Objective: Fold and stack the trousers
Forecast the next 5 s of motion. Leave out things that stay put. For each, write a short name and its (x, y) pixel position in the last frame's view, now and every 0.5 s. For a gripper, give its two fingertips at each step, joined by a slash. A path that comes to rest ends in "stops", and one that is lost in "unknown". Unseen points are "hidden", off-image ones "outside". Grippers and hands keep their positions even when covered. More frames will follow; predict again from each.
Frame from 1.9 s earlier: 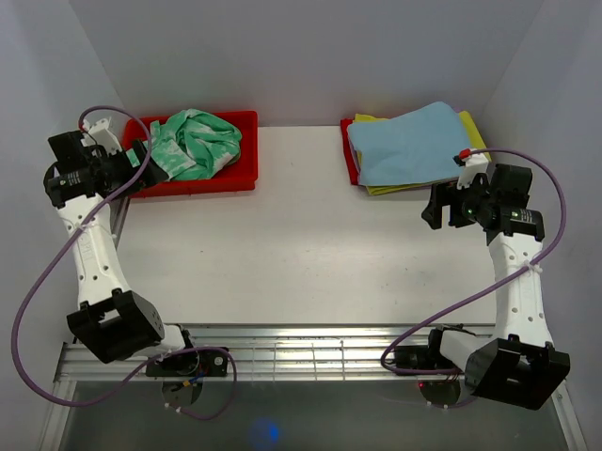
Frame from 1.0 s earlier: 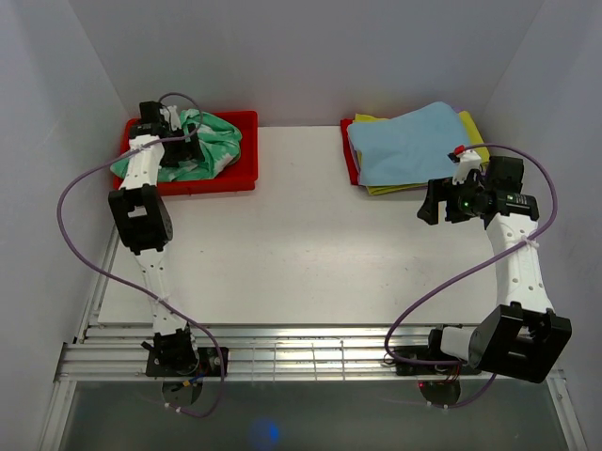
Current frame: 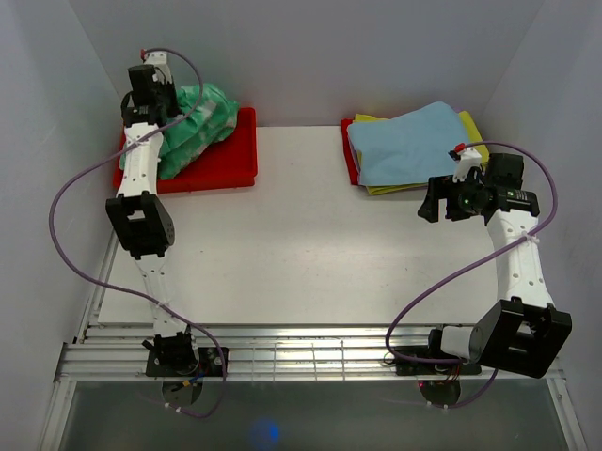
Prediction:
green tie-dye trousers: (184, 130) (227, 170) (270, 211) (295, 232) (290, 223) (290, 222) (293, 216) (295, 207) (327, 227) (338, 235) (311, 242)
robot's left gripper: (176, 105)/(176, 105) (151, 18)/(151, 18) (237, 141)/(237, 141) (295, 198)/(295, 198) (220, 157)/(239, 151) (151, 196)/(167, 182) (142, 202)/(155, 187) (166, 194)/(184, 194) (221, 208)/(239, 216) (228, 224)/(229, 225) (144, 208)/(144, 208)
robot's right gripper: (419, 212)/(446, 208) (419, 210)/(446, 206) (413, 208)/(437, 202) (404, 214)/(429, 205) (351, 240)/(365, 219) (256, 255)/(263, 225) (260, 260)/(260, 259) (339, 154)/(340, 153) (432, 223)/(433, 222) (455, 243)/(456, 242) (456, 246)/(457, 246)

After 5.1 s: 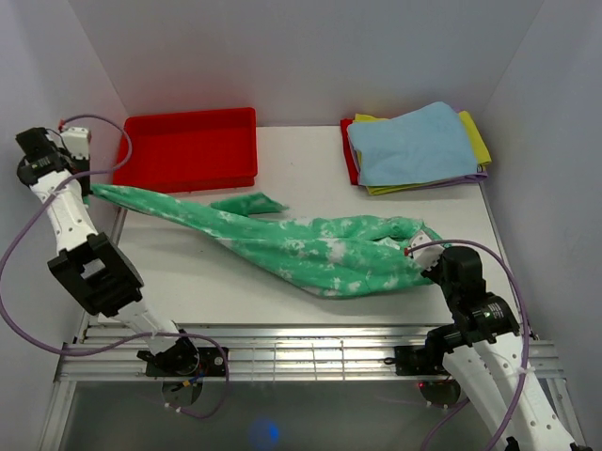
green tie-dye trousers: (303, 244) (293, 250) (308, 252) (310, 251) (310, 251) (310, 251) (308, 250) (299, 240) (309, 261) stops
robot's left gripper: (84, 191)/(84, 191) (85, 189)/(85, 189) (143, 138)/(144, 138) (168, 218)/(182, 221) (202, 220)/(213, 221) (211, 215)/(221, 216) (184, 216)/(184, 216) (88, 218)/(118, 221) (150, 214)/(173, 219) (204, 233)/(222, 240) (233, 217)/(250, 229)
robot's right gripper: (456, 262)/(457, 261) (456, 262)/(457, 262) (465, 264)/(466, 263) (463, 261)/(464, 261) (461, 261)/(461, 261) (459, 263)/(460, 262) (458, 263)/(459, 263) (449, 271)/(464, 255) (431, 251)/(453, 226) (425, 256)/(444, 246) (413, 242)/(428, 238)

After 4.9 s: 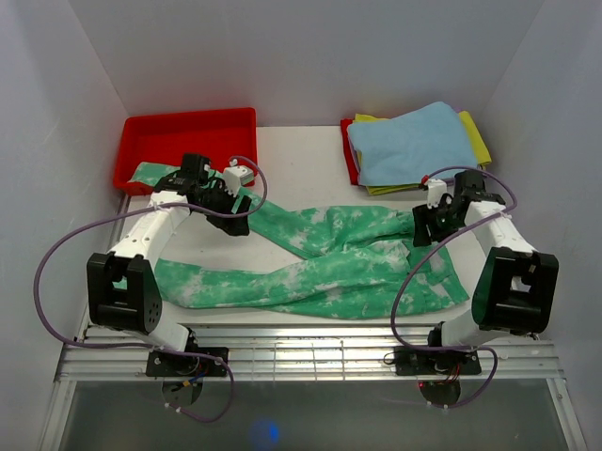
robot's left gripper: (232, 220)/(248, 232) (248, 213)/(263, 227) (272, 224)/(283, 239) (273, 231)/(285, 246) (279, 254)/(289, 271) (282, 249)/(292, 266) (330, 192)/(342, 205) (340, 209)/(347, 216) (327, 199)/(327, 199) (330, 193)/(337, 198) (302, 217)/(314, 231)
robot's right gripper: (415, 244)/(430, 239) (409, 231)/(417, 229) (416, 198)/(416, 198) (418, 226)/(433, 224) (421, 253)/(435, 251) (427, 254)/(440, 253) (425, 256)/(426, 256) (430, 253)/(430, 253) (457, 265)/(457, 265) (463, 310)/(466, 309) (455, 253)/(467, 251)

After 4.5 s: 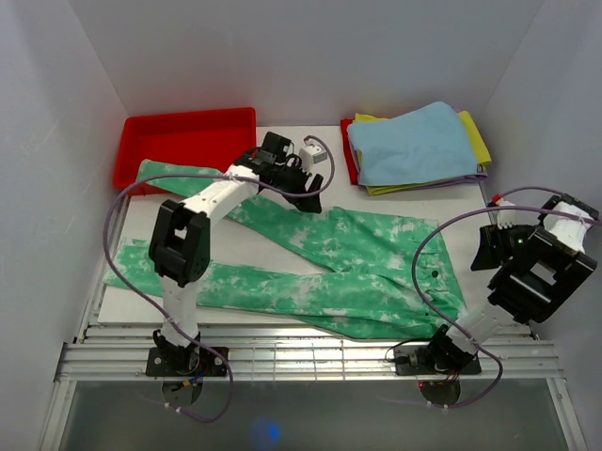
green tie-dye trousers: (314, 266) (314, 264) (314, 262) (314, 256) (313, 251) (313, 250) (313, 251) (313, 254) stops
robot's left gripper: (310, 199)/(322, 211) (289, 259)/(298, 273) (295, 291)/(296, 291) (295, 276)/(297, 284) (354, 276)/(355, 289) (368, 287)/(369, 301) (378, 290)/(379, 309) (379, 306)/(379, 306) (379, 342)/(379, 342) (372, 321)/(371, 339) (351, 224)/(362, 237)
robot's right gripper: (471, 269)/(485, 266) (428, 240)/(439, 241) (431, 220)/(431, 220) (434, 198)/(442, 200) (424, 224)/(436, 229) (421, 225)/(435, 232) (418, 223)/(434, 233) (419, 222)/(434, 233) (419, 221)/(433, 233) (429, 219)/(429, 219) (430, 195)/(445, 201)

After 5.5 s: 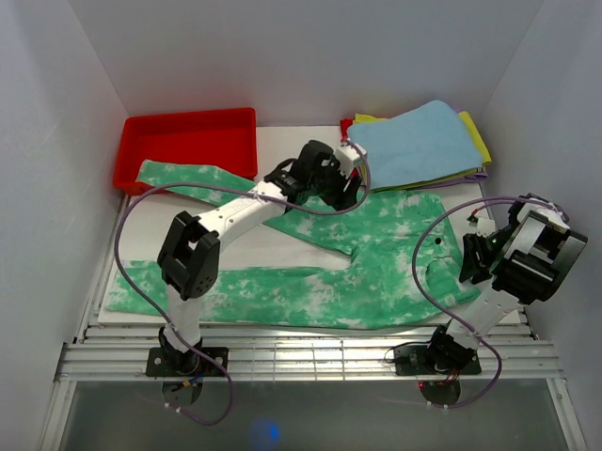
green tie-dye trousers: (313, 257) (313, 257) (322, 266) (325, 270) (325, 270) (325, 270) (325, 270) (325, 269) (315, 258) (314, 273) (315, 279)
robot's left gripper: (343, 192)/(357, 205) (326, 170)/(340, 179) (312, 189)/(326, 198) (282, 178)/(298, 187) (167, 139)/(191, 139) (155, 167)/(177, 163) (158, 176)/(180, 171) (175, 163)/(175, 163) (128, 127)/(128, 127) (138, 243)/(139, 243) (134, 227)/(148, 226)
robot's right gripper: (461, 281)/(472, 283) (467, 280)/(467, 280) (479, 308)/(479, 308) (483, 315)/(490, 314) (469, 237)/(491, 234) (448, 249)/(471, 247) (446, 255)/(470, 254) (445, 256)/(469, 254) (448, 263)/(472, 260) (453, 267)/(477, 262) (453, 247)/(469, 243)

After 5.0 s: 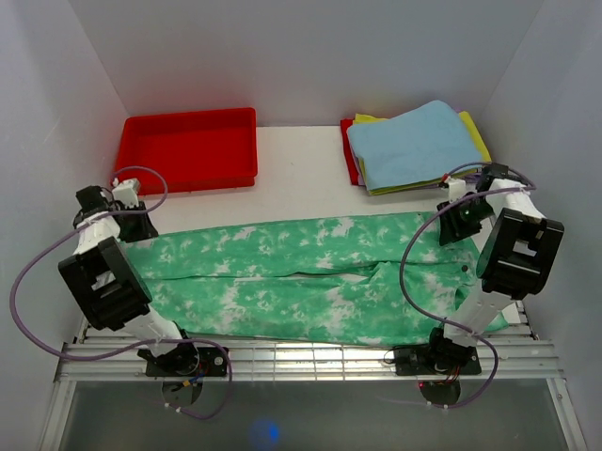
green tie-dye trousers: (315, 279) (316, 275) (317, 272) stops
robot's left gripper: (151, 234)/(158, 232) (176, 215)/(180, 214) (135, 224)/(152, 223) (147, 271)/(160, 277) (153, 281)/(153, 281) (145, 269)/(145, 269) (141, 254)/(149, 258) (174, 199)/(181, 201) (176, 228)/(180, 229) (149, 193)/(172, 202) (155, 183)/(172, 195)
robot's right gripper: (441, 244)/(451, 241) (439, 246)/(450, 245) (442, 241)/(465, 232) (438, 294)/(458, 283) (440, 292)/(461, 283) (444, 290)/(467, 282) (445, 261)/(468, 252) (434, 223)/(447, 220) (434, 240)/(446, 234) (455, 208)/(470, 195) (453, 221)/(464, 209)

